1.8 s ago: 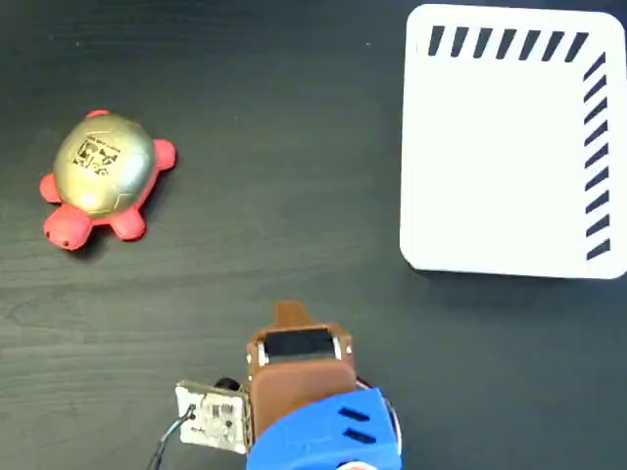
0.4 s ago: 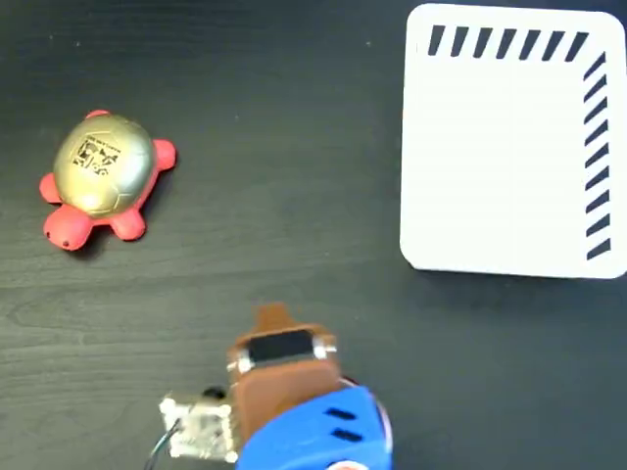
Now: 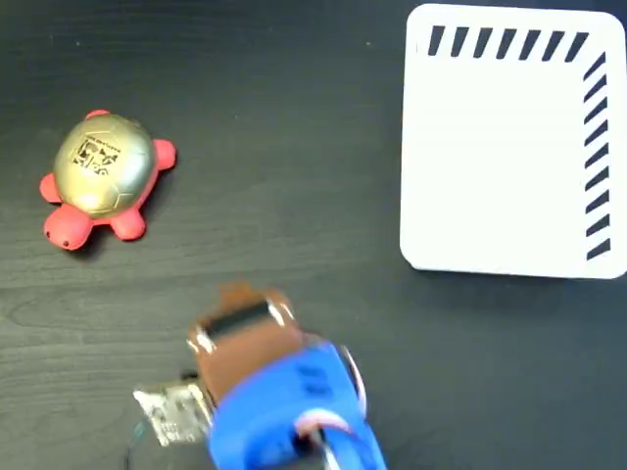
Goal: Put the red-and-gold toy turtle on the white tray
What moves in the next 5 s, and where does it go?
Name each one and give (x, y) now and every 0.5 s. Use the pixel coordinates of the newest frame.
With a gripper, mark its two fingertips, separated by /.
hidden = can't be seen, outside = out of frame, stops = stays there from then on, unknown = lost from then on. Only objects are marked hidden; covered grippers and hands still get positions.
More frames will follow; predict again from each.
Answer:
red-and-gold toy turtle: (105, 178) (105, 178) (105, 178) (105, 178) (105, 178) (105, 178) (105, 178) (115, 175) (97, 122) (90, 45) (239, 8)
brown robot gripper: (230, 288)/(239, 288) (167, 204)/(183, 200) (106, 157)/(137, 145) (89, 164)/(157, 149) (73, 171)/(176, 153) (69, 181)/(185, 161) (69, 185)/(176, 163) (75, 185)/(162, 158) (60, 133)/(138, 104) (58, 56)/(138, 27) (207, 13)/(293, 4)

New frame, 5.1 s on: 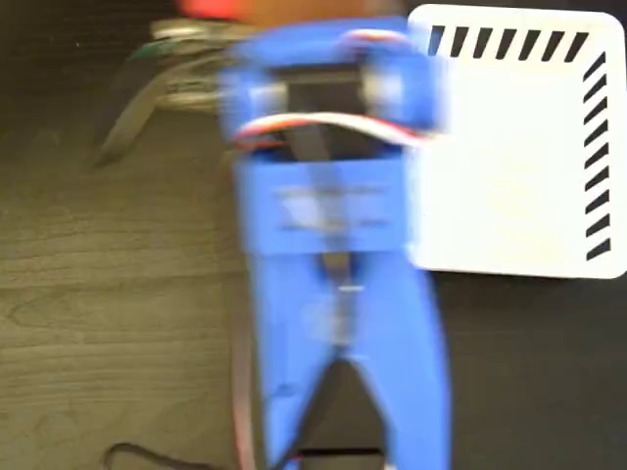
red-and-gold toy turtle: (292, 4) (499, 57) (517, 85) (521, 112) (524, 131) (521, 129) (503, 116) stops
brown robot gripper: (261, 6)/(347, 4) (466, 48)/(552, 63) (484, 76)/(567, 91) (489, 103)/(568, 117) (492, 122)/(568, 136) (493, 128)/(582, 142) (469, 122)/(561, 134) (389, 86)/(452, 93) (309, 50)/(344, 51) (242, 115)/(256, 115) (242, 248)/(251, 250)

